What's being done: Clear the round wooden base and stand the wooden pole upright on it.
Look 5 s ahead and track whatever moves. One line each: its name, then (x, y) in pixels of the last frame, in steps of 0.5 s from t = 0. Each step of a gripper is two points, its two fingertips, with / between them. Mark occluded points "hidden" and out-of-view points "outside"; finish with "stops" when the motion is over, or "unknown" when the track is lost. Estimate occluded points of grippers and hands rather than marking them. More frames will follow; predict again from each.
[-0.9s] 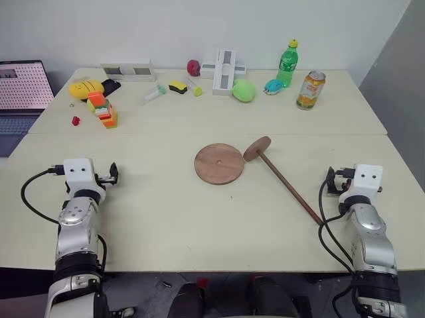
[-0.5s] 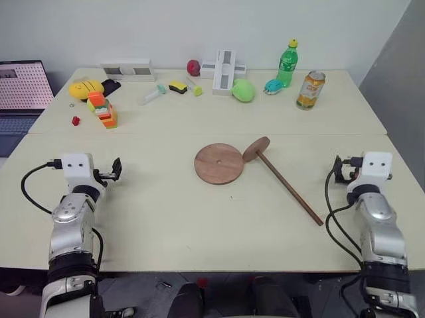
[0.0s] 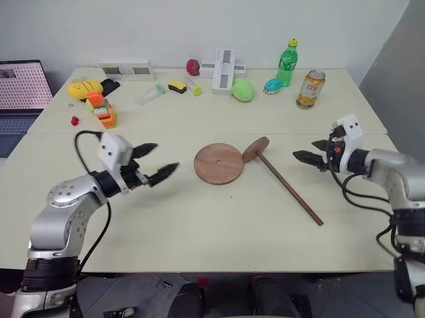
wooden pole with round cap: (279, 176) (279, 176) (279, 176) (279, 176) (279, 176) (279, 176) (279, 176) (279, 176) (281, 175) (247, 118) (223, 89)
left gripper: (158, 144)/(179, 163) (207, 175)/(220, 205) (206, 180)/(220, 210) (205, 184)/(221, 214) (205, 190)/(222, 219) (207, 187)/(225, 215) (207, 185)/(227, 212) (208, 184)/(228, 212) (209, 183)/(229, 211) (194, 177)/(217, 198) (176, 172)/(204, 185)
right gripper: (292, 153)/(311, 143) (272, 168)/(275, 166) (271, 173)/(275, 169) (270, 178)/(274, 173) (272, 167)/(276, 164) (260, 169)/(266, 162) (257, 173)/(264, 165) (262, 173)/(267, 166) (266, 173)/(271, 167) (232, 119)/(239, 114) (209, 89)/(217, 85)

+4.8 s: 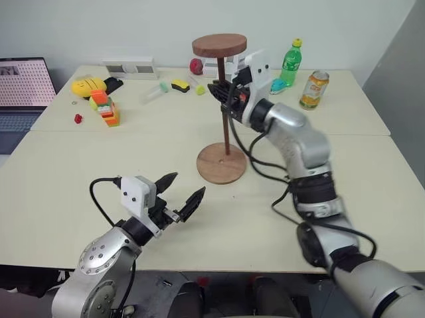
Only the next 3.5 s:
wooden pole with round cap: (222, 85) (224, 96) (224, 104) (221, 105) (218, 106) (215, 108) (214, 110) (214, 112)
left gripper: (178, 173)/(205, 186) (173, 171)/(201, 183) (170, 170)/(199, 181) (171, 168)/(200, 180) (171, 166)/(201, 179) (170, 165)/(199, 177) stops
right gripper: (207, 85)/(215, 81) (211, 94)/(219, 91) (212, 99)/(220, 97) (209, 101)/(217, 98) (205, 102)/(213, 99) (203, 105)/(211, 102) (203, 108)/(210, 105) (203, 110)/(210, 107)

